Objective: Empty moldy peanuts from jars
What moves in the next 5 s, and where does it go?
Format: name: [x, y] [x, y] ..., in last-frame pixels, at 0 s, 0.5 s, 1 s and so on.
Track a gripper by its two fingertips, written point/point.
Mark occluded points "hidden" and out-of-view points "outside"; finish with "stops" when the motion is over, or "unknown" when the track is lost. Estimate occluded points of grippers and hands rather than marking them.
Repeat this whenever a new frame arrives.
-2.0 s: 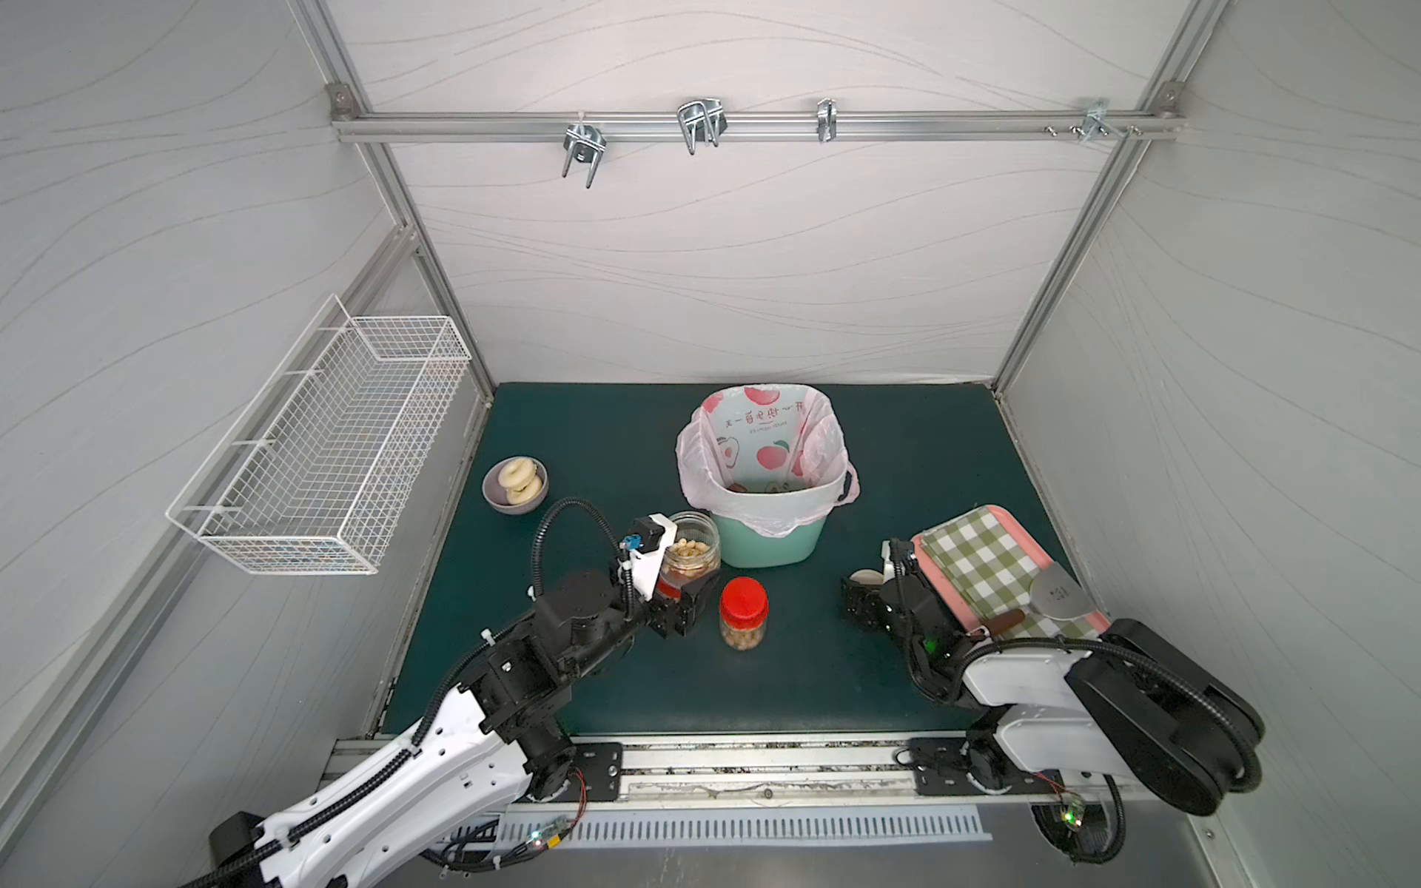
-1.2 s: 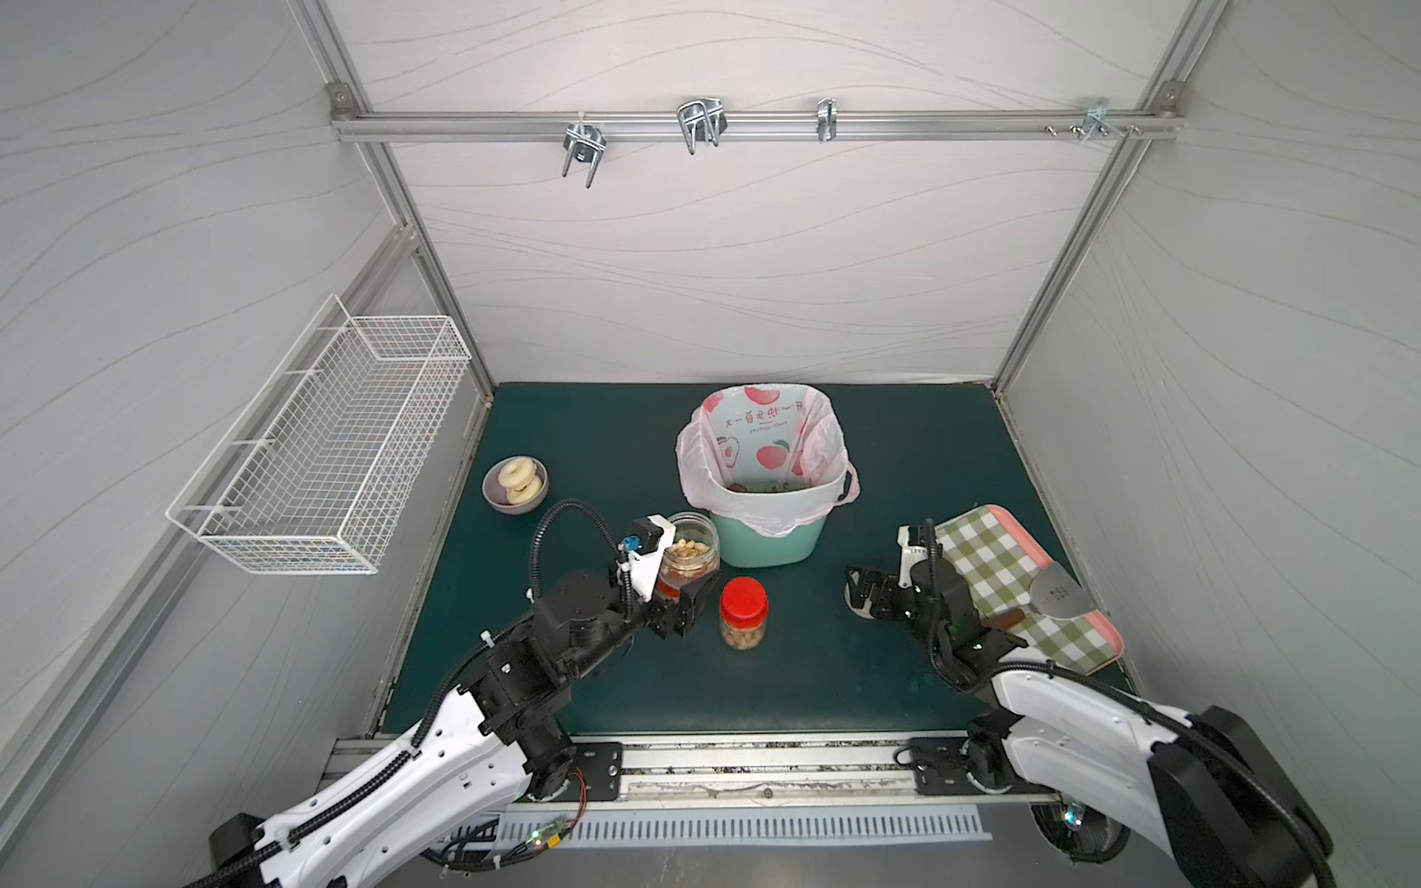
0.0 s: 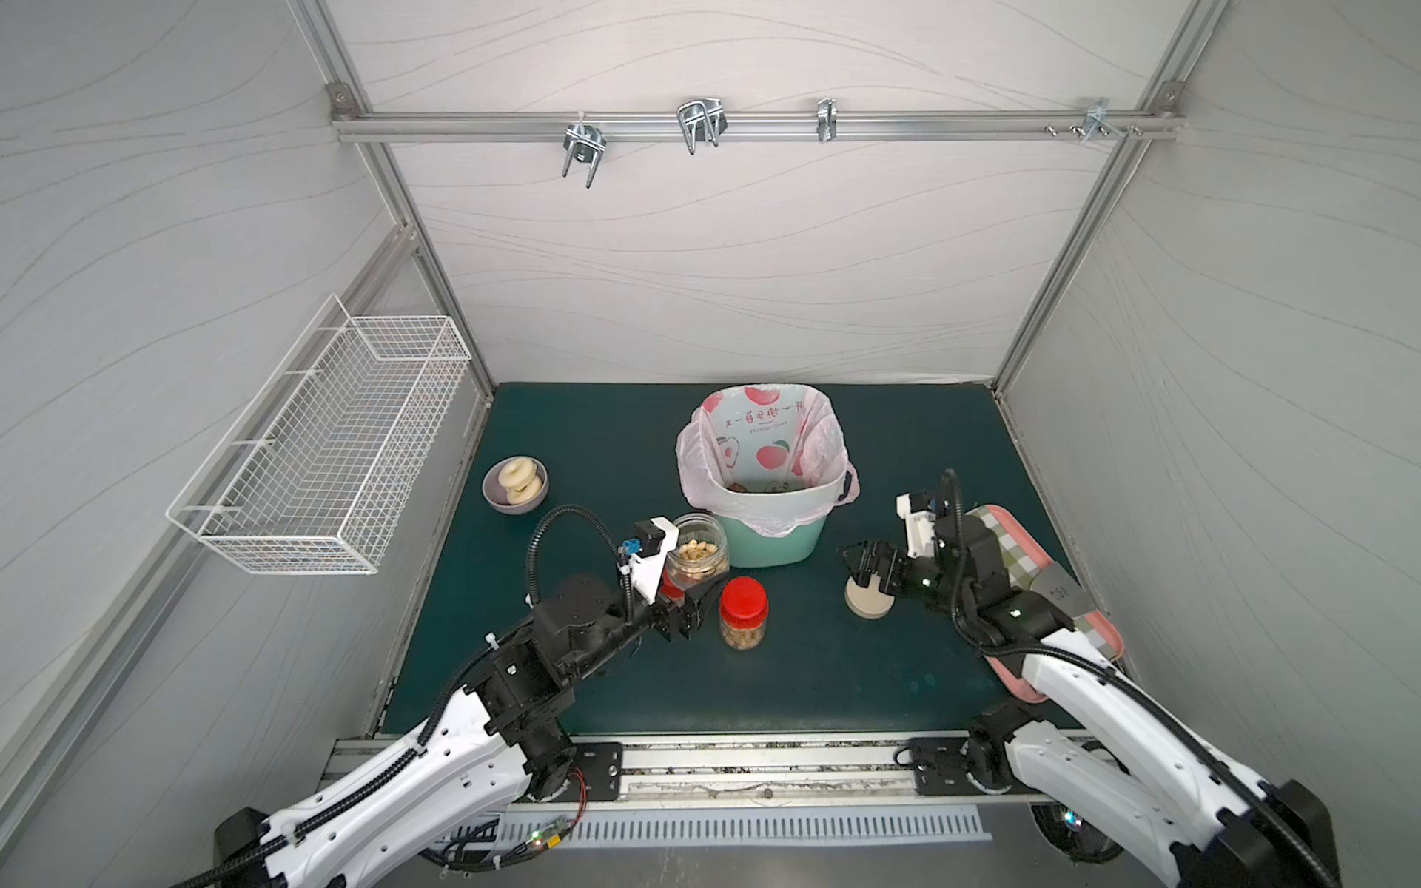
clear lidless jar: [695, 551] [717, 558] [739, 566] [751, 575] [756, 575] [760, 573] [764, 573] [775, 557] [813, 535] [853, 477] [834, 431]
left gripper: [679, 542]/[726, 573] [703, 548]/[747, 584] [726, 555]/[768, 595] [737, 564]/[779, 604] [740, 563]/[782, 603] [741, 561]/[785, 602] [739, 555]/[793, 602] [735, 548]/[795, 599] [706, 539]/[770, 584] [651, 528]/[710, 539] [632, 525]/[686, 532]
right gripper: [844, 571]/[848, 546] [830, 572]/[831, 544] [817, 573]/[815, 542] [784, 584]/[778, 551] [770, 582]/[762, 552] [771, 574]/[762, 549] [775, 571]/[766, 551] [786, 555]/[779, 537] [824, 533]/[817, 515] [861, 475]/[857, 460] [832, 429]/[831, 413]

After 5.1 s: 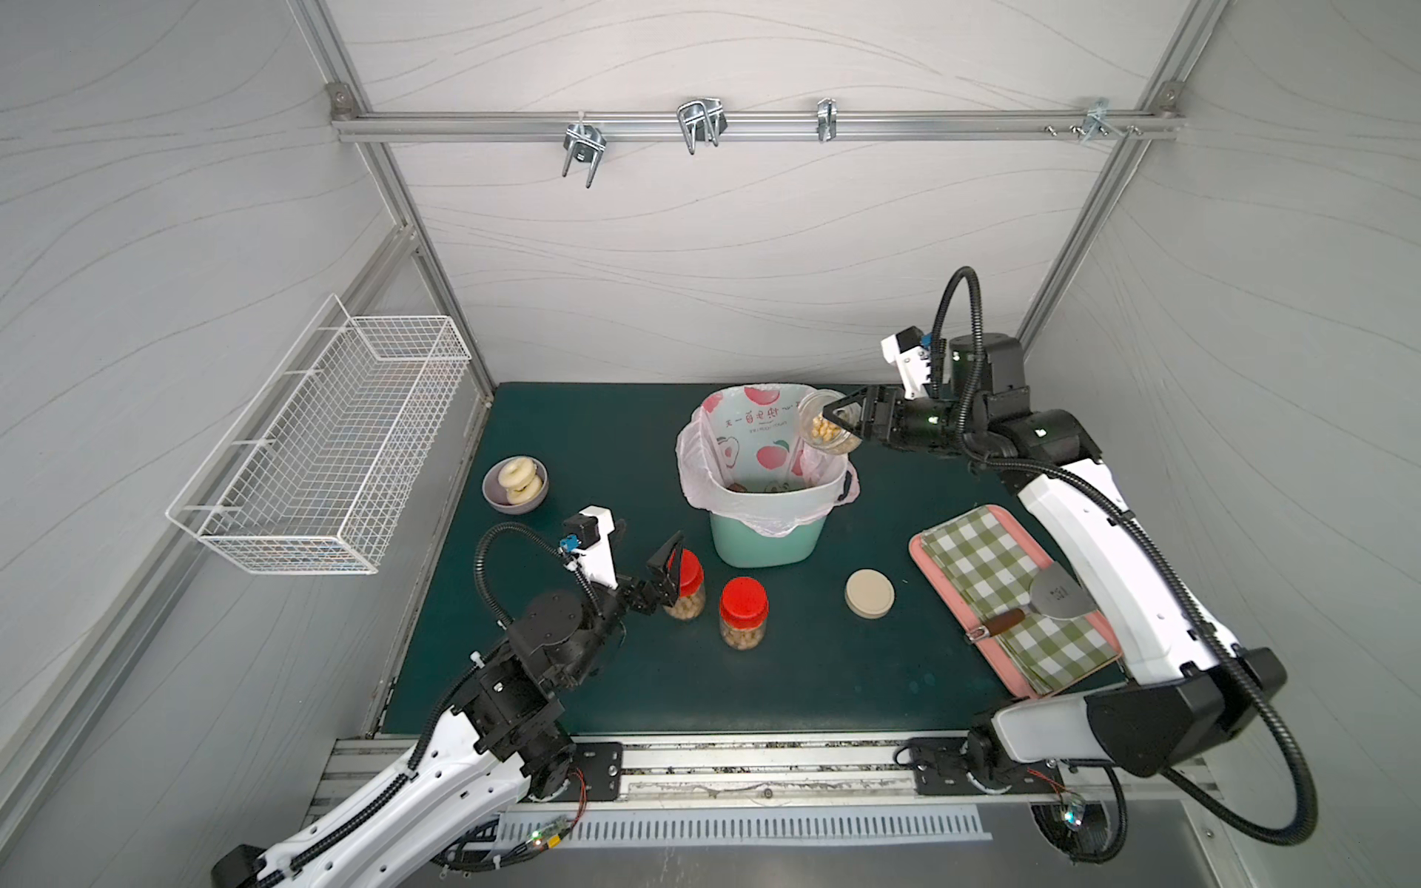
clear lidless jar: [830, 422] [819, 425] [808, 429] [794, 432] [782, 436] [771, 440] [763, 442] stops
right gripper: [826, 420]/[826, 404] [811, 427]/[809, 409] [795, 435]/[792, 414] [779, 441]/[775, 419] [768, 445]/[765, 424] [758, 448]/[756, 428] [752, 449]/[752, 429] stops

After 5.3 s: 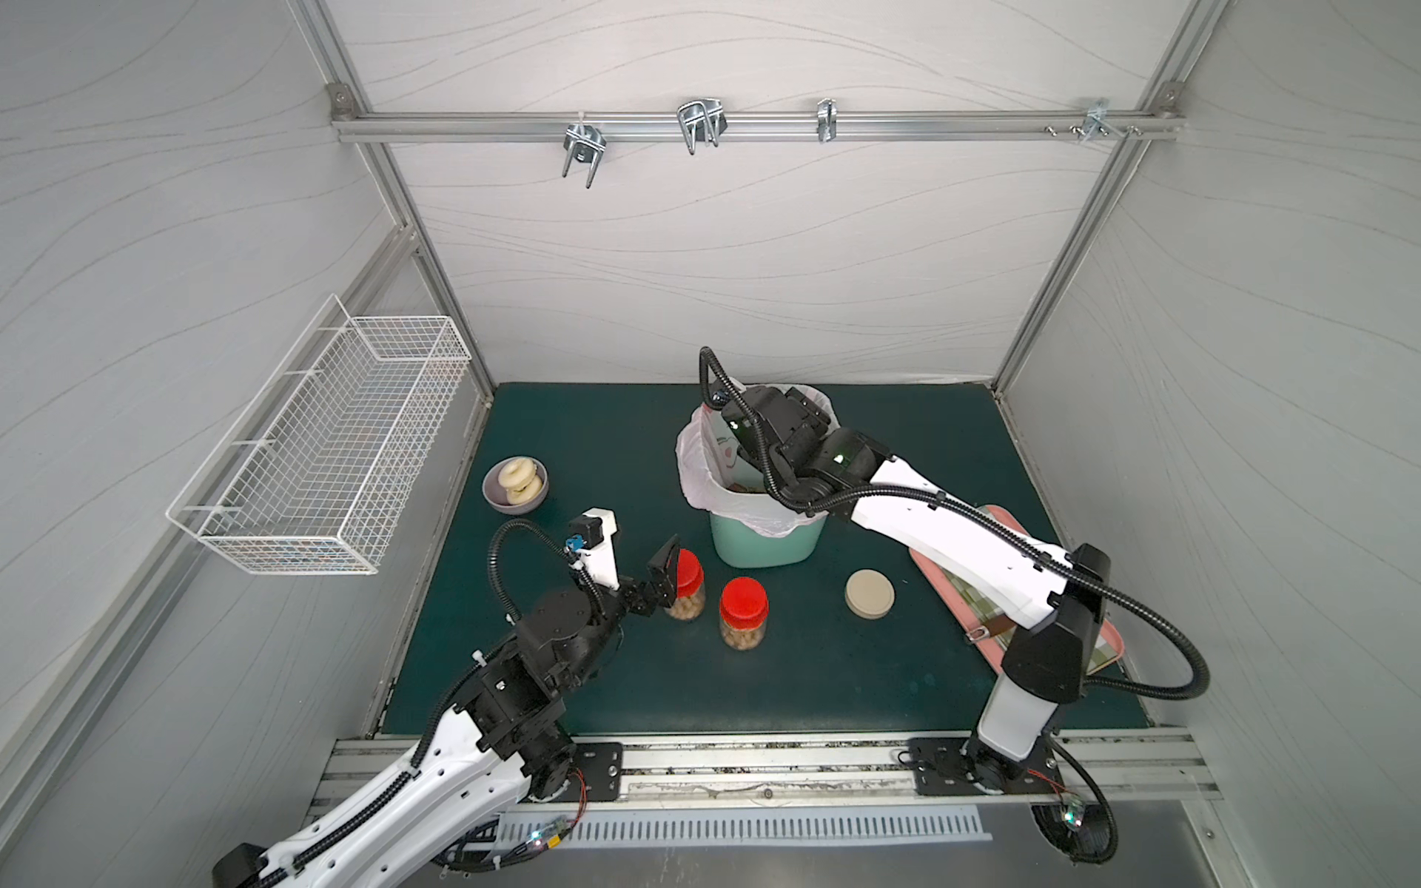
clear lidless jar: [759, 453] [778, 448] [804, 443] [832, 447] [872, 518] [865, 581] [845, 590] [838, 582] [833, 578] stops
left gripper: [628, 526]/[677, 535] [634, 528]/[682, 538] [642, 531]/[689, 541] [650, 533]/[697, 544] [669, 533]/[716, 548] [707, 538]/[753, 559] [744, 546]/[785, 571] [777, 544]/[808, 571] [800, 545]/[824, 572] [805, 551]/[827, 575] [805, 558]/[825, 585]
right gripper: [748, 460]/[748, 440] [765, 455]/[770, 437] [788, 448]/[800, 434] [815, 452]/[833, 441] [857, 528]/[874, 520] [852, 587]/[870, 578] [834, 594]/[849, 585] [825, 585]/[842, 576] [819, 580]/[837, 571] [813, 583]/[835, 571] [829, 586]/[851, 573]

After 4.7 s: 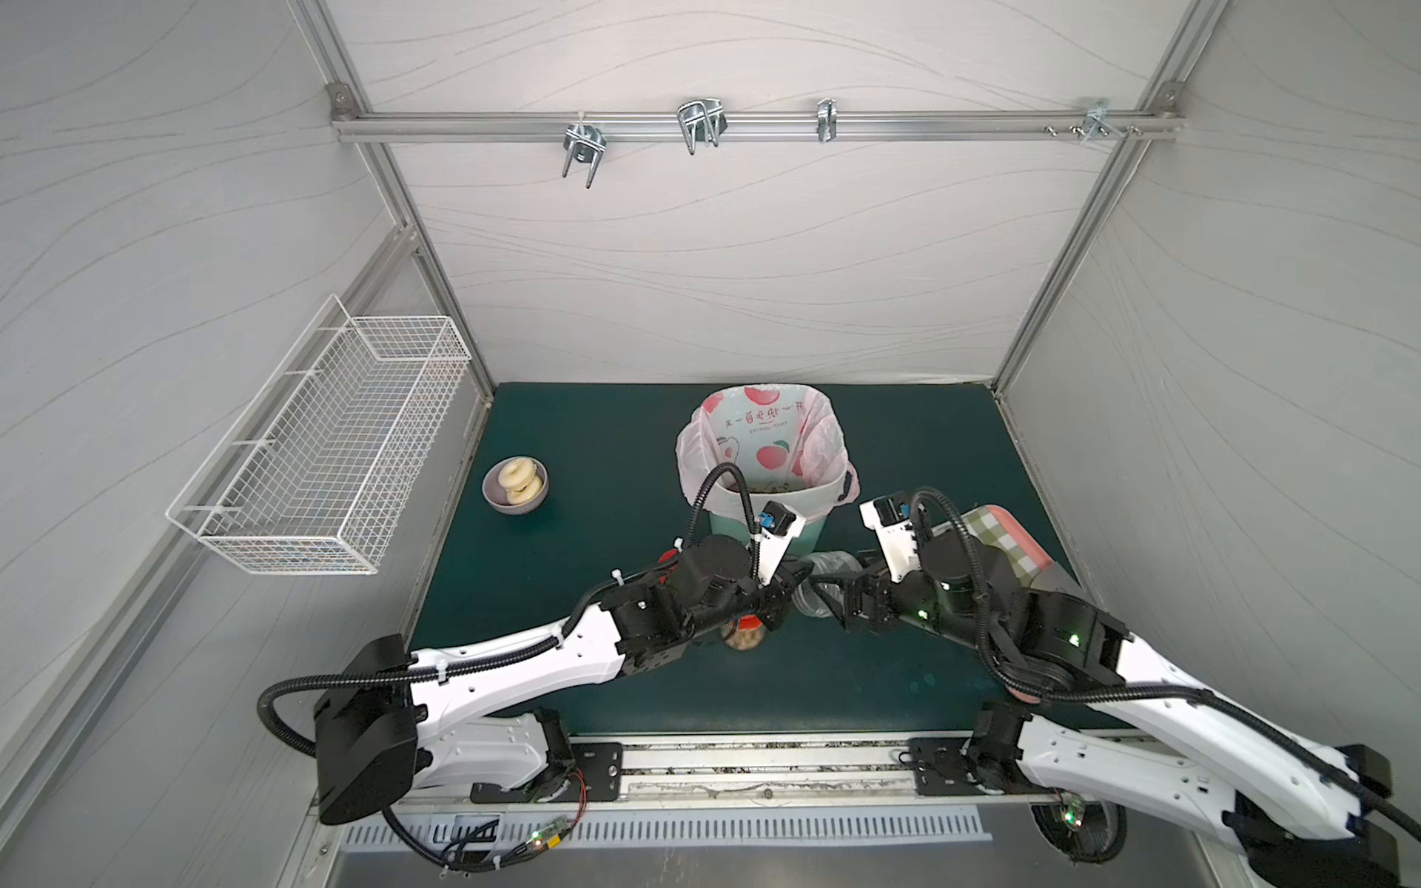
clear lidless jar: [828, 584] [824, 586] [845, 588] [831, 597] [823, 611] [821, 617] stops
left gripper: [804, 555]/[826, 577] [806, 559]/[824, 591] [841, 566]/[843, 599] [840, 581]/[820, 612] [837, 596]/[811, 623] [837, 604]/[808, 627] [833, 608]/[805, 630] [838, 607]/[802, 627] [836, 595]/[802, 615] [776, 565]/[793, 586] [706, 548]/[746, 561]
right gripper: [810, 586]/[835, 571] [842, 586]/[861, 575] [885, 586]/[903, 581] [906, 586]/[928, 582] [907, 584]/[929, 579] [908, 584]/[931, 579] [911, 584]/[933, 579] [913, 584]/[935, 579] [909, 586]/[929, 579] [880, 598]/[887, 573] [840, 609]/[842, 576]

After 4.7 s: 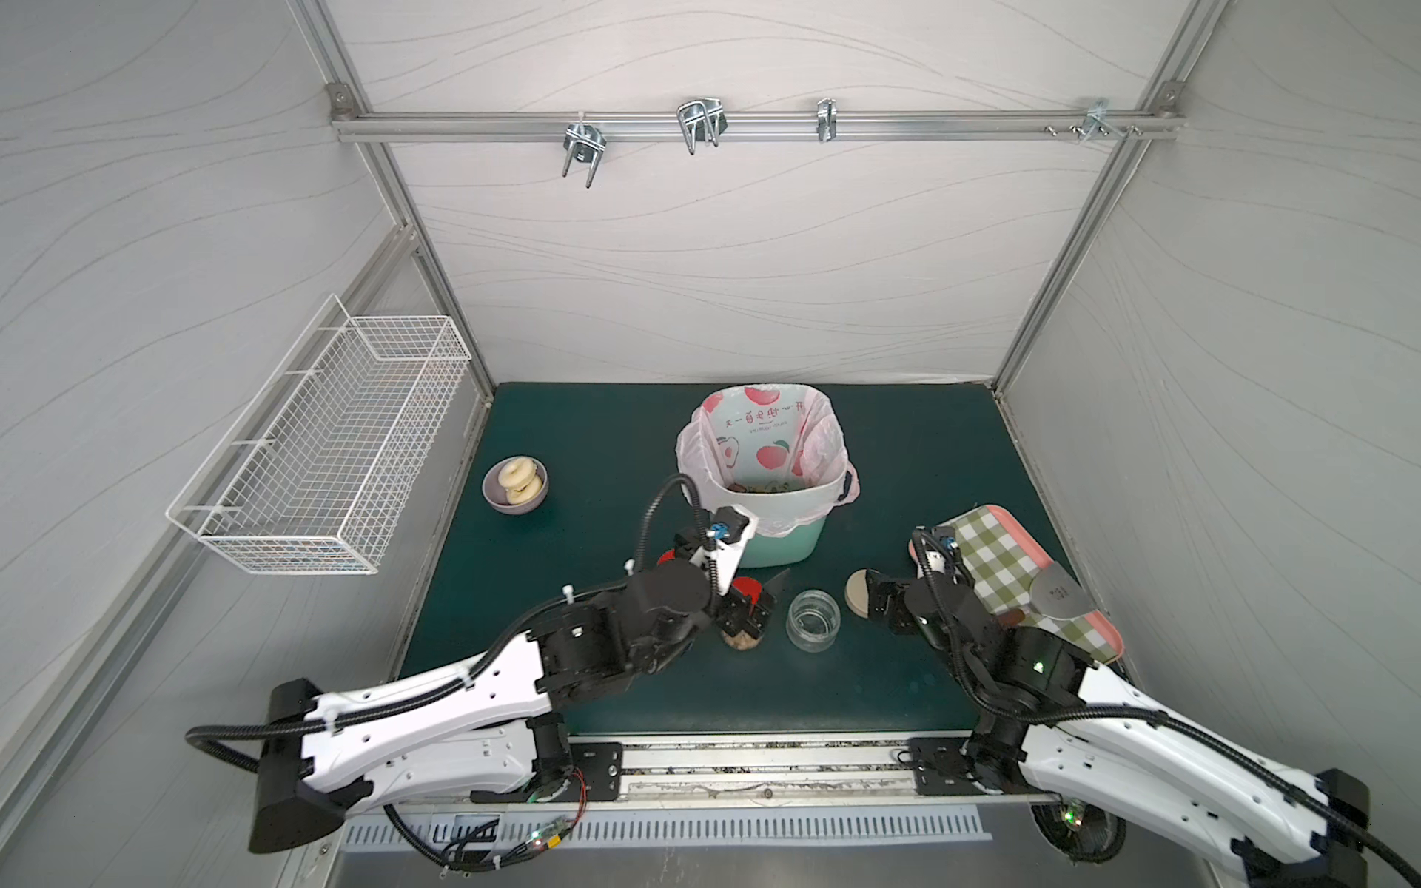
red-lidded peanut jar: [744, 613] [744, 613] [744, 613] [744, 613] [744, 613] [744, 613] [744, 612] [760, 598] [795, 577] [800, 578] [781, 579]
left gripper: [748, 551]/[788, 573] [669, 545]/[709, 551] [591, 539]/[630, 528] [600, 542]/[639, 535] [604, 544]/[644, 537] [605, 544]/[645, 537] [612, 544]/[652, 539] [653, 552]/[696, 565] [724, 572]/[770, 607] [749, 579]/[795, 618] [757, 581]/[802, 619]
right gripper: [866, 604]/[868, 571] [817, 614]/[819, 581] [768, 624]/[770, 591] [731, 642]/[731, 597] [726, 653]/[731, 604] [730, 651]/[732, 604] [733, 646]/[735, 602] [750, 620]/[760, 583] [786, 588]/[806, 558] [795, 589]/[820, 558] [777, 591]/[805, 558]

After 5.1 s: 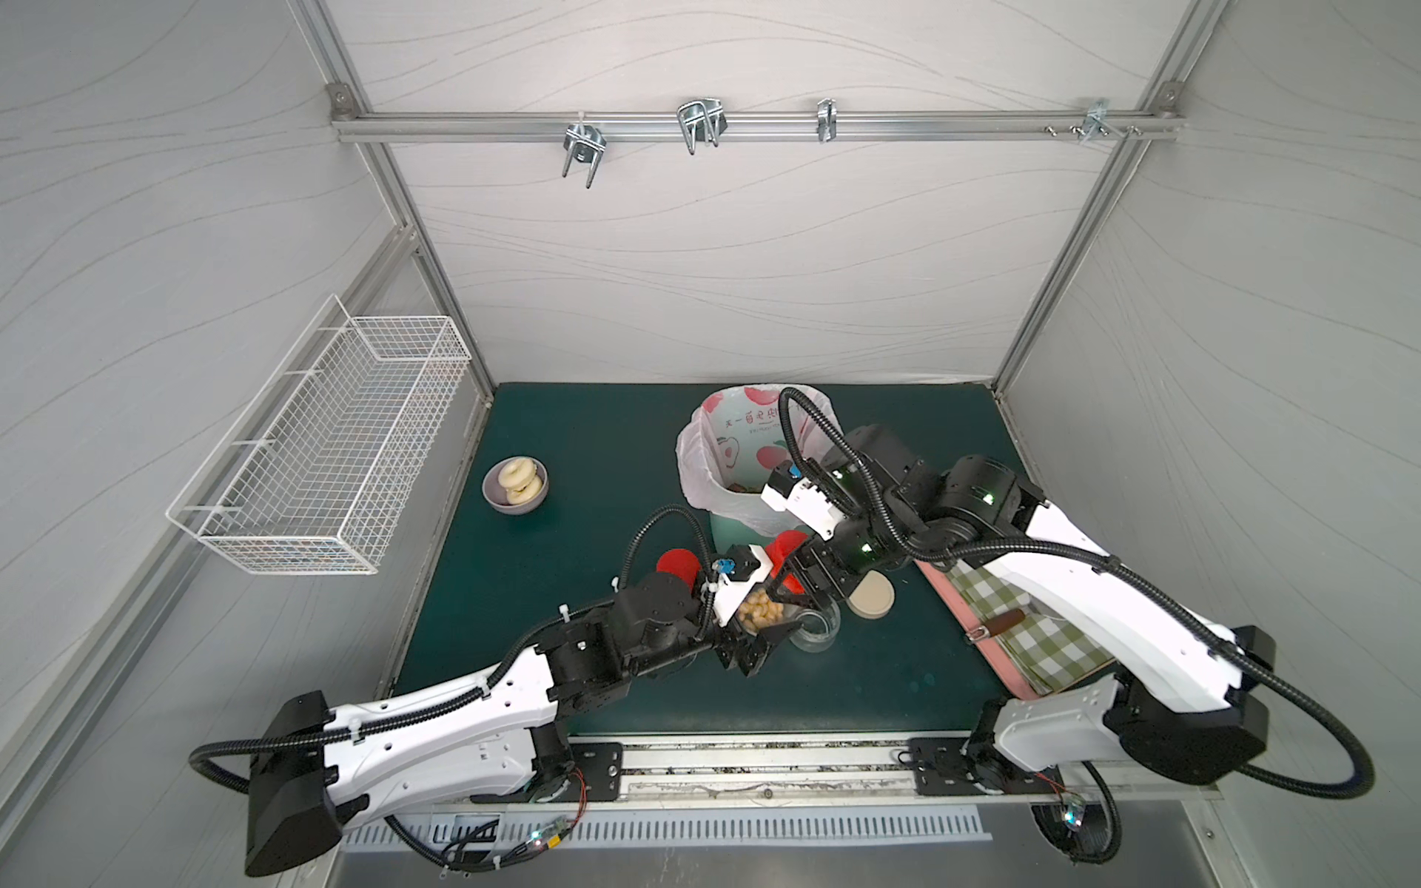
red-lidded peanut jar: [775, 579] [775, 574] [775, 569] [775, 568] [775, 568] [777, 562] [754, 550] [731, 541] stops
left gripper: [759, 582]/[804, 619] [759, 580]/[802, 617] [759, 577]/[800, 615] [757, 575]/[793, 608] [757, 575]/[791, 606] [755, 571]/[788, 604] [731, 557]/[774, 588] [709, 549]/[757, 578] stops
right gripper: [770, 591]/[799, 557] [769, 585]/[799, 553] [768, 580]/[799, 549] [768, 579]/[799, 548] [766, 587]/[799, 544] [777, 604]/[799, 548] [789, 571]/[827, 519] [744, 531]/[790, 492] [712, 520]/[761, 496] [704, 518]/[749, 500] [703, 517]/[744, 503]

